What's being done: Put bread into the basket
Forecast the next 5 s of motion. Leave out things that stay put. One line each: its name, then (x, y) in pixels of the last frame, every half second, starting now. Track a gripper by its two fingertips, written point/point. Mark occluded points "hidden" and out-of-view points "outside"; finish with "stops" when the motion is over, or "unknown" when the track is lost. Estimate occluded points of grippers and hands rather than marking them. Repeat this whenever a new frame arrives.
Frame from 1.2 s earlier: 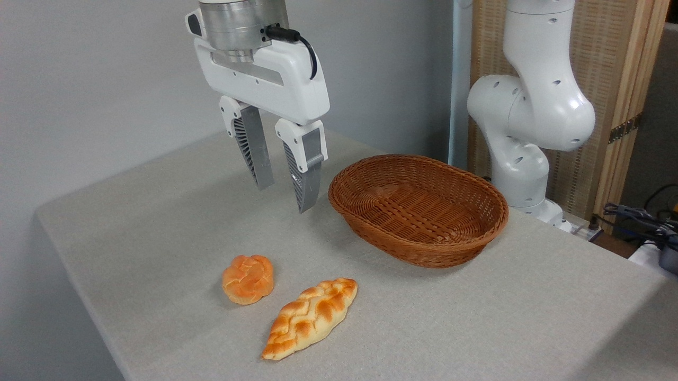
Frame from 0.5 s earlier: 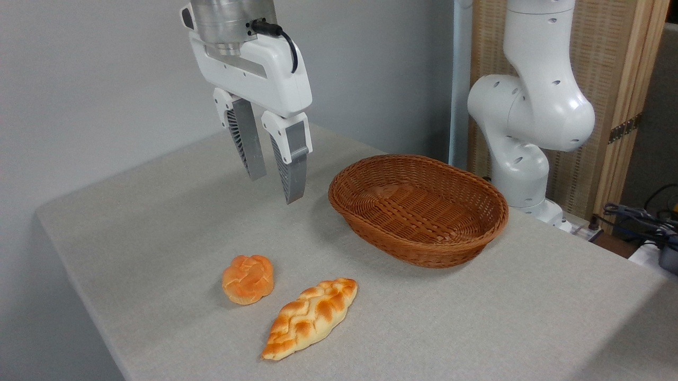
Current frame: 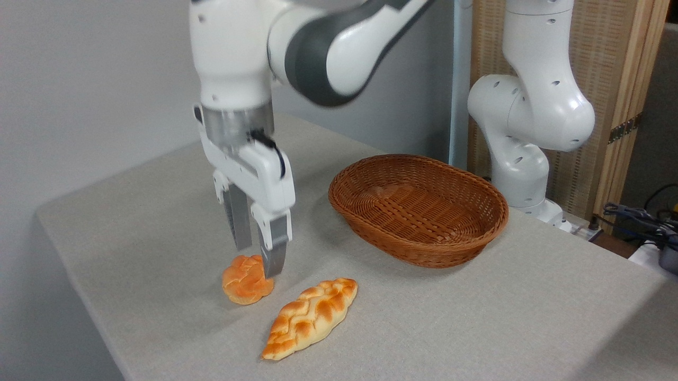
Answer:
round knotted bread roll: (248, 279) (248, 279) (248, 279) (260, 262) (290, 218) (322, 182) (361, 174) (385, 182) (392, 193) stops
white gripper with gray fingers: (244, 248)/(273, 274) (244, 258)/(271, 282) (245, 268)/(268, 290) (258, 256)/(277, 275) (287, 212)/(303, 228) (318, 176)/(331, 188) (356, 172)/(368, 182) (368, 170)/(384, 185) (352, 167)/(371, 185) (308, 153)/(332, 177) (265, 146)/(295, 176)

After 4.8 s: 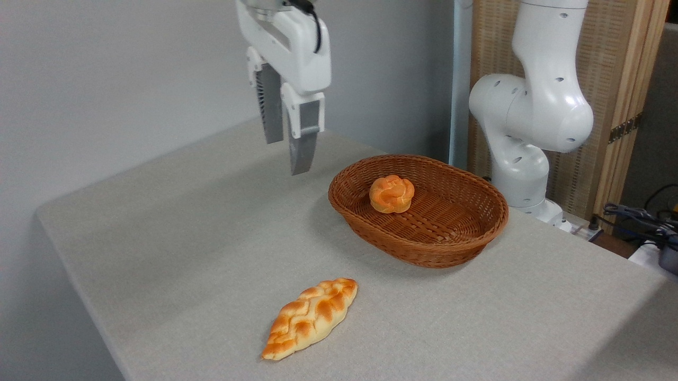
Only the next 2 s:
white gripper with gray fingers: (274, 142)/(301, 173) (261, 152)/(293, 181) (261, 162)/(293, 188) stops

